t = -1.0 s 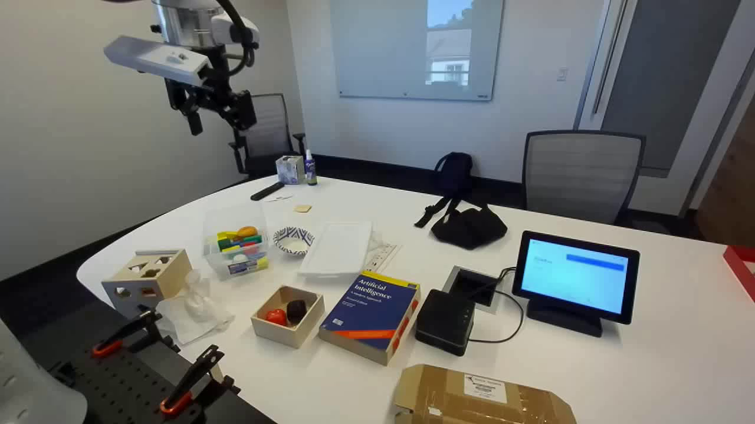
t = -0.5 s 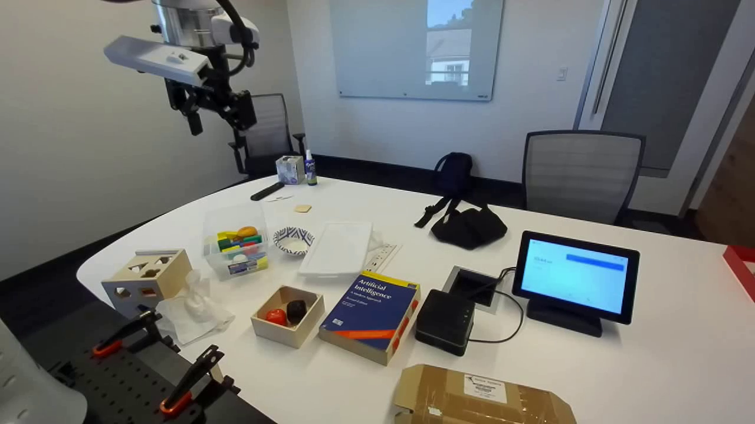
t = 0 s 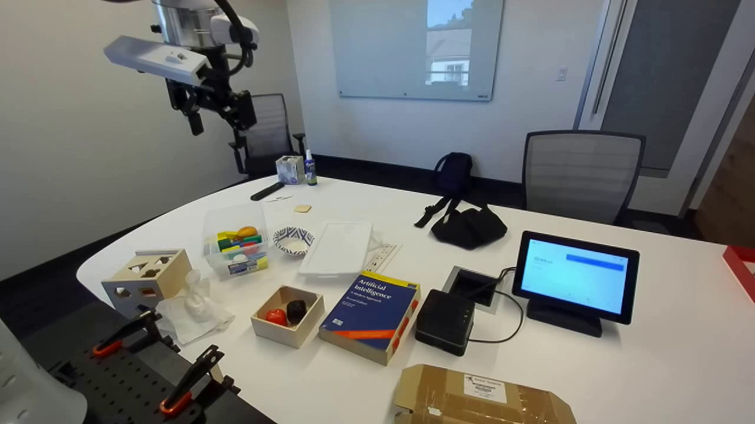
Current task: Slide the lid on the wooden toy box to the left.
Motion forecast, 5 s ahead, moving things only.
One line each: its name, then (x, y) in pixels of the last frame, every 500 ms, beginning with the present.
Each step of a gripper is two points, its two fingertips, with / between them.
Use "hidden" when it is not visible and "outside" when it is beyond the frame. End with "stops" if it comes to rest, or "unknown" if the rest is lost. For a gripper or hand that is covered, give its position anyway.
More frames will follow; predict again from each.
gripper: (242, 145)/(202, 134) (224, 149)/(194, 139) (179, 165)/(156, 154) (136, 188)/(118, 178) (122, 213)/(109, 200) (115, 233)/(110, 218) (117, 242)/(116, 223) (130, 242)/(126, 223) (146, 258)/(141, 238) (150, 275)/(145, 256) (146, 271)/(141, 252)

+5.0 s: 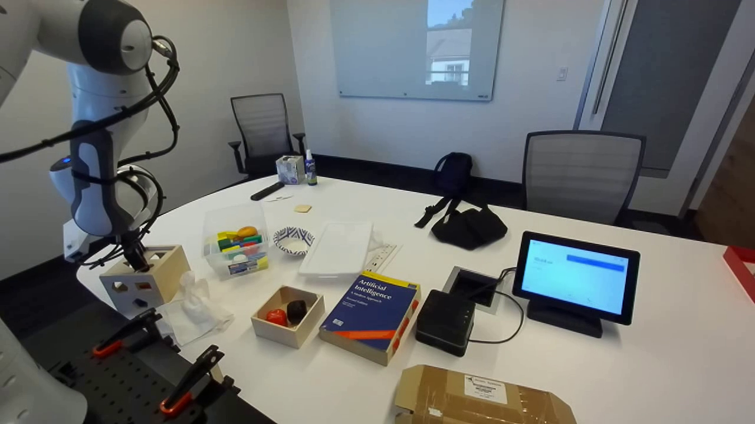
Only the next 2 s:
wooden lid with shape cutouts: (140, 261) (128, 263) (122, 262) (118, 261) (116, 261)
gripper: (146, 271)/(141, 252) (134, 270)/(127, 251) (129, 271)/(119, 253) (124, 269)/(113, 251) (122, 268)/(111, 250)

